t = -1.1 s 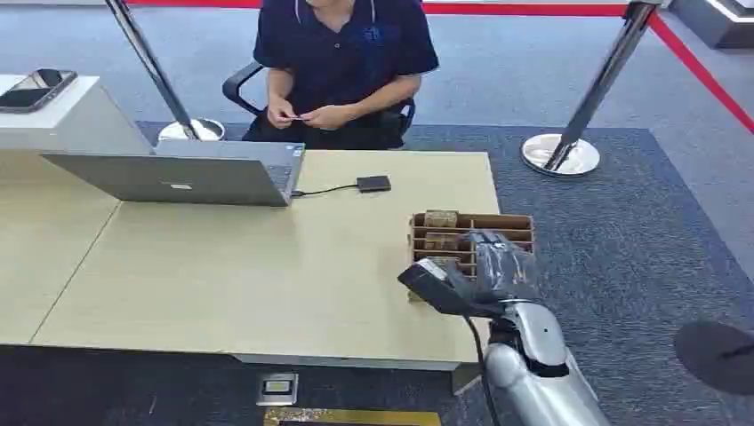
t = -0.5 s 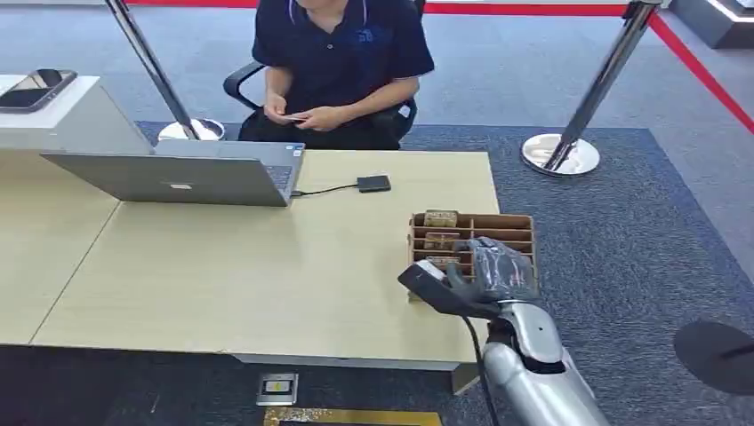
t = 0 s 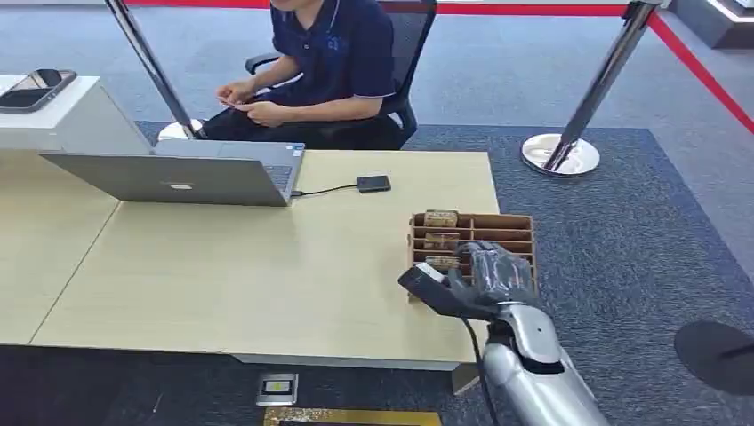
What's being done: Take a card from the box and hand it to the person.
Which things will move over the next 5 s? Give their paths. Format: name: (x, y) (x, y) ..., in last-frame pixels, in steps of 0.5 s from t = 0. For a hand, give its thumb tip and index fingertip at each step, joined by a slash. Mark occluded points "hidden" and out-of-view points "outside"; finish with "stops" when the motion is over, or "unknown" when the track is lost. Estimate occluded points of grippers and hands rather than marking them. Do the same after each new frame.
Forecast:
thin pale card: (233, 105) (252, 110) (270, 115) (289, 120) (278, 114) (268, 108) (290, 112) (275, 111) (256, 108) (267, 116) (291, 127)
robot hand: (450, 269)/(455, 248) (447, 268)/(452, 246) (445, 266)/(449, 244) (442, 264)/(447, 241) (434, 266)/(437, 244) (427, 268)/(428, 248) (424, 269)/(425, 249) (436, 272)/(437, 250) (436, 272)/(438, 254) (433, 272)/(434, 258) (432, 272)/(433, 261)
human hand on the left: (230, 99)/(223, 100) (242, 104)/(240, 107) (254, 110)/(257, 114) (266, 115)/(275, 121) (265, 109)/(270, 116) (264, 104)/(265, 111) (289, 109)/(288, 116) (270, 108)/(272, 115) (251, 105)/(253, 112) (265, 113)/(267, 120) (291, 125)/(293, 133)
human hand on the right: (238, 107)/(247, 114) (260, 110)/(267, 117) (281, 113)/(287, 120) (303, 117)/(306, 124) (284, 112)/(289, 120) (265, 108)/(271, 117) (290, 110)/(292, 120) (275, 110)/(280, 120) (254, 107)/(258, 116) (267, 112)/(272, 121) (293, 120)/(300, 130)

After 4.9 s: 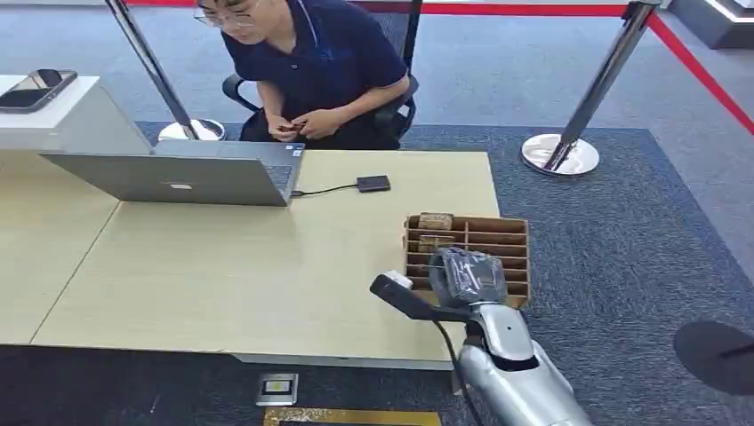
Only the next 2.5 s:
brown patterned card: (437, 268) (437, 268) (443, 258) (419, 224) (395, 191) (371, 158)
thin pale card: (291, 127) (291, 125) (266, 120) hidden hidden hidden
robot hand: (432, 272)/(434, 261) (431, 272)/(432, 261) (438, 262)/(441, 251) (416, 229)/(417, 216) (394, 195)/(393, 182) (372, 161)/(369, 147)
human hand on the left: (291, 125)/(293, 133) (290, 124)/(293, 133) (263, 119)/(269, 128) (284, 124)/(286, 133) (306, 130)/(304, 138) (328, 135)/(322, 144)
human hand on the right: (293, 121)/(300, 131) (292, 118)/(298, 128) (267, 108)/(265, 121) (305, 115)/(302, 127) (342, 121)/(338, 132) (379, 127)/(375, 138)

